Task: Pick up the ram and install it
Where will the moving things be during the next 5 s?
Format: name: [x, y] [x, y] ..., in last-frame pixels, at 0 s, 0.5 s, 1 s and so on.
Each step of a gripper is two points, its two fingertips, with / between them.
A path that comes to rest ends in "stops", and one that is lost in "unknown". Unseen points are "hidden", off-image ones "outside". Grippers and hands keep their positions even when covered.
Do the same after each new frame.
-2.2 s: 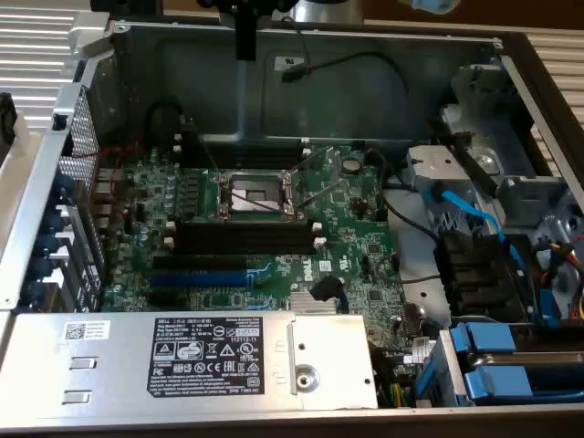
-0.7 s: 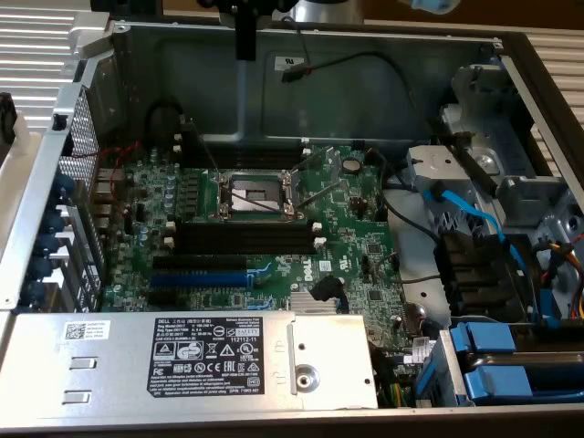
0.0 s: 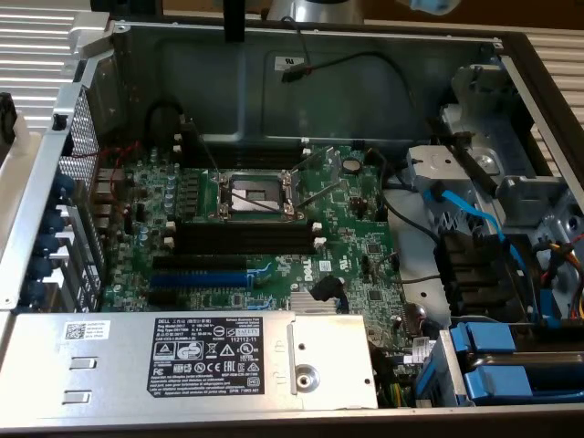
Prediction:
gripper: [230, 33]/[229, 33] [206, 30]/[206, 30] [186, 27]/[186, 27] [161, 26]/[161, 26] [144, 24]/[144, 24] [115, 22]/[114, 22] [73, 23]/[72, 23] [48, 27]/[48, 27] [15, 26]/[15, 26] outside outside

